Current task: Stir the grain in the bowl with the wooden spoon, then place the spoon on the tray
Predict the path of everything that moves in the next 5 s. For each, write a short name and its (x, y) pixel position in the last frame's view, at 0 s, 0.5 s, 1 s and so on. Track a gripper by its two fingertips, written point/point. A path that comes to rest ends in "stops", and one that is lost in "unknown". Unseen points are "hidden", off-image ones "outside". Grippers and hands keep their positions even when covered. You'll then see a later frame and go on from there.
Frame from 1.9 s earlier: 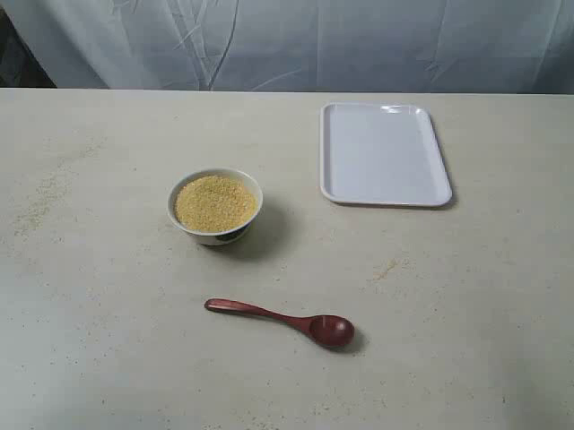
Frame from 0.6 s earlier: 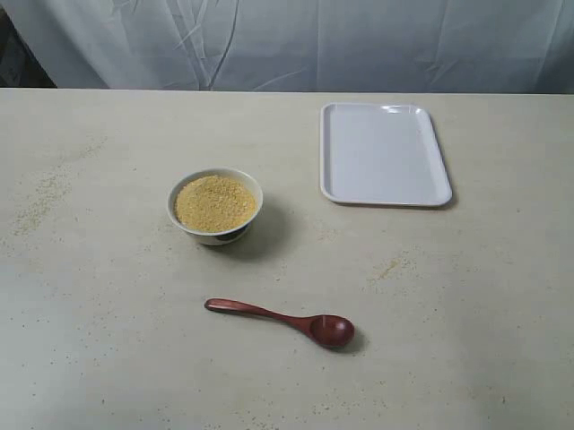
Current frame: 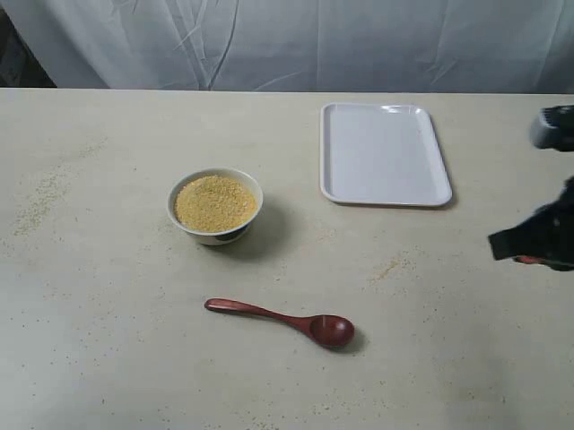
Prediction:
dark red wooden spoon: (287, 321) (287, 321) (292, 317) (283, 290) (253, 228) (230, 180) (234, 183) (238, 185) (238, 185) (234, 183) (214, 172)
robot's right gripper: (516, 248)/(516, 248) (292, 270)/(292, 270) (246, 317)/(257, 291) (255, 236)/(262, 226) (236, 115)/(246, 118) (234, 147)/(244, 152) (238, 138)/(271, 151) (267, 106)/(286, 128) (236, 133)/(253, 151) (233, 137)/(237, 140) (205, 51)/(208, 53)

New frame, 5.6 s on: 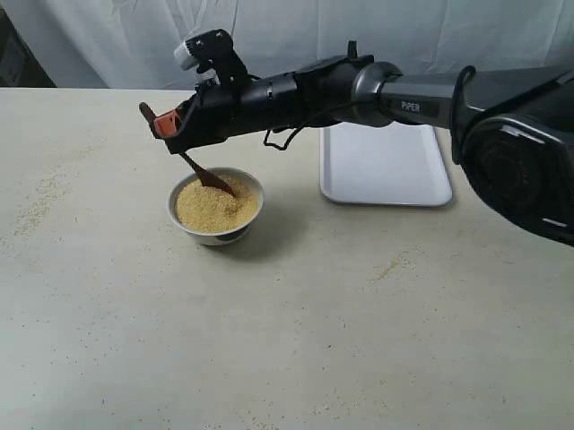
dark red wooden spoon: (191, 160) (176, 118) (176, 163) (201, 128) (187, 119) (196, 170) (174, 155) (188, 146) (202, 157) (202, 136) (283, 96)
robot's right gripper: (152, 129)/(156, 126) (128, 79)/(132, 76) (125, 146)/(130, 142) (158, 95)/(162, 92) (141, 86)/(146, 82) (148, 145)/(153, 141) (115, 83)/(121, 80) (145, 137)/(151, 134) (172, 102)/(177, 100) (153, 70)/(159, 68) (235, 44)/(240, 46)

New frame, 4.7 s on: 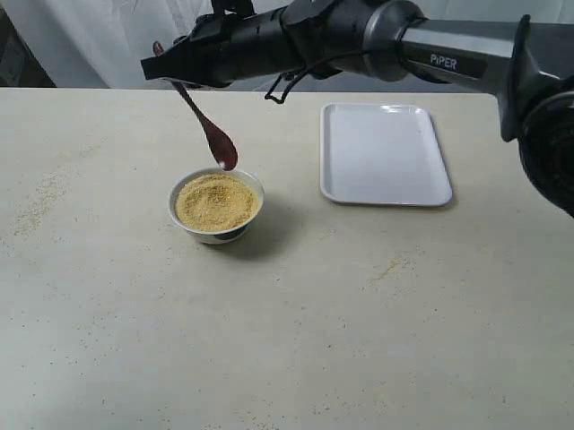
dark red wooden spoon: (201, 116) (337, 82) (368, 145) (364, 163) stops
robot's right gripper: (163, 67)/(169, 66) (311, 33)/(314, 37) (359, 118)/(362, 121) (376, 114)/(399, 128) (415, 112)/(415, 112) (484, 92)/(484, 92) outside outside outside outside outside

